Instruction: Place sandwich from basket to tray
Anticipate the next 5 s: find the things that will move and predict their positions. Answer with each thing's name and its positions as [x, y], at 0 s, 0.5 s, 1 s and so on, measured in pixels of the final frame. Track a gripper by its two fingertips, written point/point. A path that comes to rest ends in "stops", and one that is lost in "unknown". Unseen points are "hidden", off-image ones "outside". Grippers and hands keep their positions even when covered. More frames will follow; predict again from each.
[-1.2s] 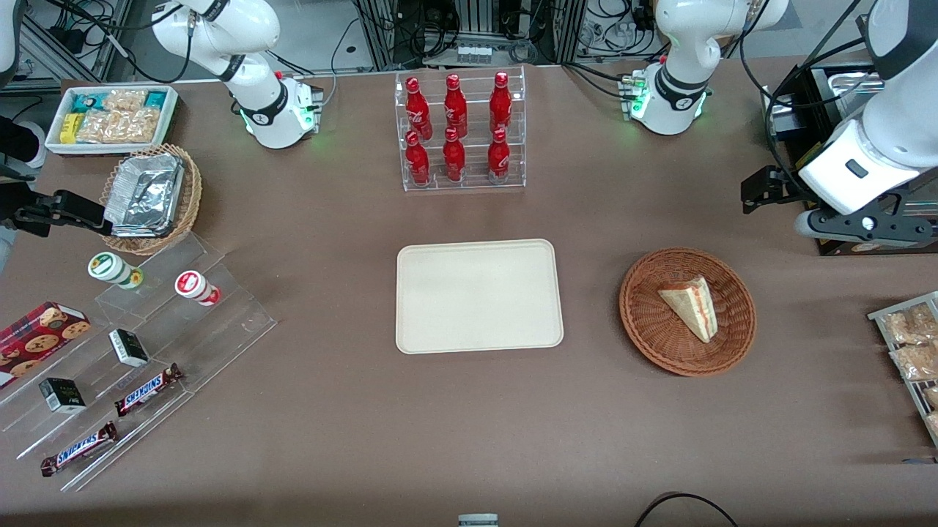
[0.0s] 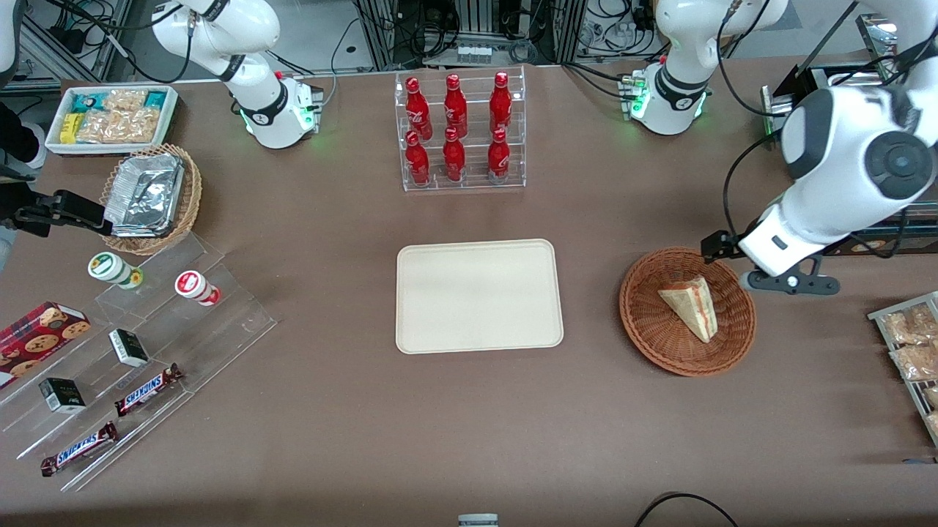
triangular sandwich: [692, 307] [692, 307] [692, 307] [692, 307] [692, 307] [692, 307] [693, 312] [687, 307] [656, 306] [582, 305] [515, 304]
gripper: [711, 258]/[761, 262] [691, 277]/[736, 274] [699, 294]/[732, 272] [701, 296]/[729, 270] [691, 297]/[719, 272] [685, 302]/[711, 277] [687, 301]/[700, 286] [697, 293]/[702, 289] [662, 291]/[668, 288] [579, 283]/[585, 281] [499, 285]/[505, 284]

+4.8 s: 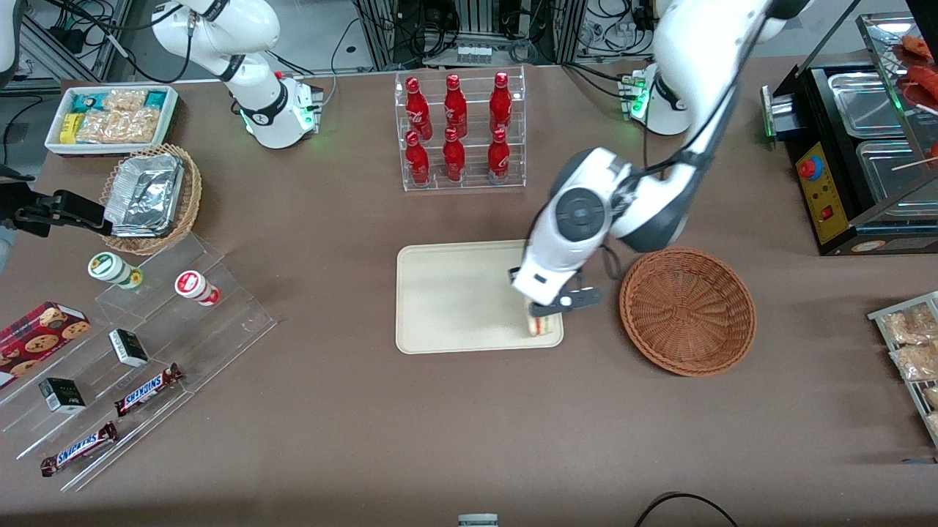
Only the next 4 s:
triangular sandwich: [541, 305] [488, 303] stops
gripper: [534, 283]/[540, 281] [482, 285]/[488, 283] [483, 286]/[489, 284] [481, 288]/[492, 283] [460, 293]/[499, 278] [505, 291]/[549, 280] [613, 286]/[663, 280] [689, 253]/[743, 254] [758, 205]/[817, 215]

